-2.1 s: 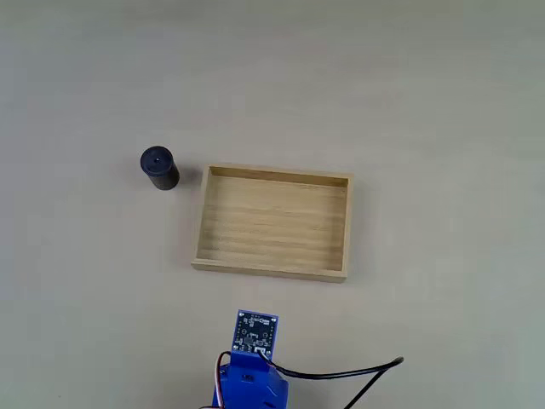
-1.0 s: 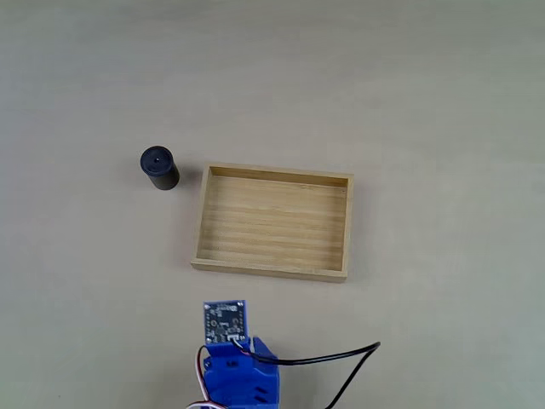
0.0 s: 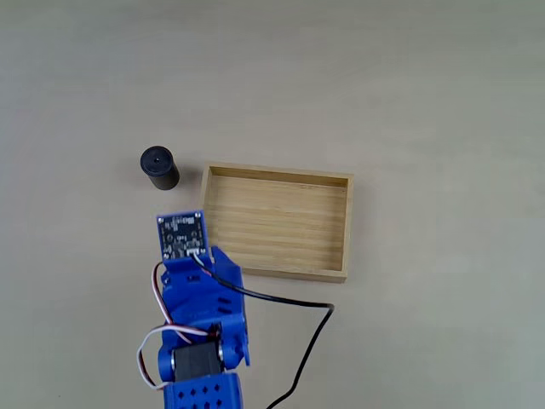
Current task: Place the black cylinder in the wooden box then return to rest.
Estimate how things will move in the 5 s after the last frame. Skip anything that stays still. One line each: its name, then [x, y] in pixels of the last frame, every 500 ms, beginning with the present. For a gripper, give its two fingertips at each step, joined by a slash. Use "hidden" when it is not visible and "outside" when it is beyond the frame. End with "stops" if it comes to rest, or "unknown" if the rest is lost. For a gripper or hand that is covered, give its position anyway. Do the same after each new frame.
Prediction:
blue robot gripper: [194, 249]/[214, 246] [170, 216]/[205, 211] [165, 202]/[200, 197] [159, 188]/[195, 182] [153, 175]/[190, 168] [142, 172]/[179, 164] [142, 170]/[178, 161] [145, 168]/[181, 160] [148, 165]/[182, 156] [151, 162]/[183, 154] [154, 159]/[183, 152]

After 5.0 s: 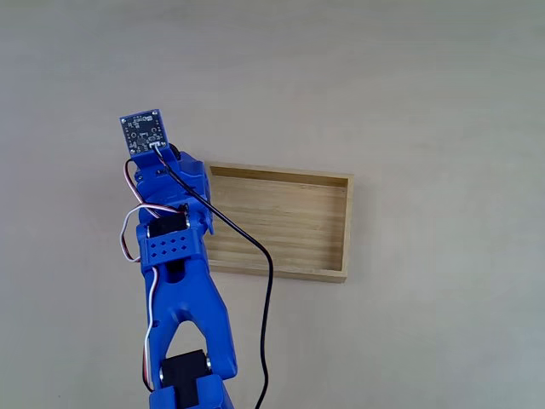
black cylinder: [168, 164] [169, 160] [169, 156] [170, 152] [218, 183] [256, 207] [261, 210] hidden hidden hidden hidden
blue robot gripper: [154, 159]/[183, 152] [155, 153]/[185, 146] [156, 147]/[186, 140] [157, 141]/[188, 135] [204, 170]/[238, 169] [244, 195]/[277, 197] [249, 198]/[280, 200] [254, 201]/[284, 204] [259, 204]/[289, 207] [254, 203]/[289, 208] [253, 199]/[290, 205]

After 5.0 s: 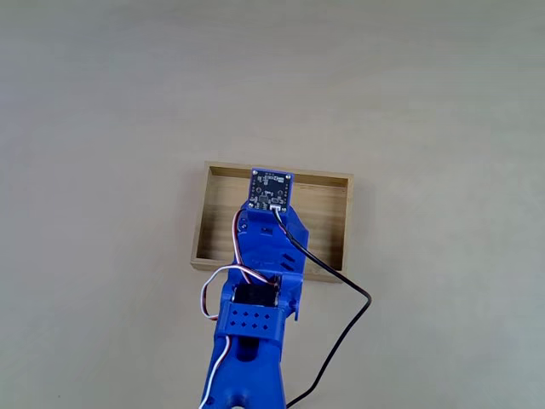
blue robot gripper: [253, 199]/[290, 205] [254, 202]/[290, 210] [253, 205]/[290, 213] [245, 207]/[289, 215] [242, 213]/[288, 220] [237, 209]/[284, 213] [215, 225]/[266, 225] [201, 266]/[252, 264] [208, 290]/[256, 290] [218, 304]/[262, 307] [228, 319]/[268, 323]

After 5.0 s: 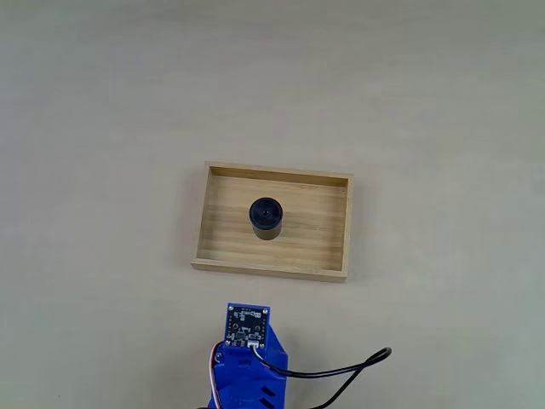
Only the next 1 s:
blue robot gripper: [228, 319]/[268, 323] [246, 343]/[261, 345] [251, 351]/[258, 352]

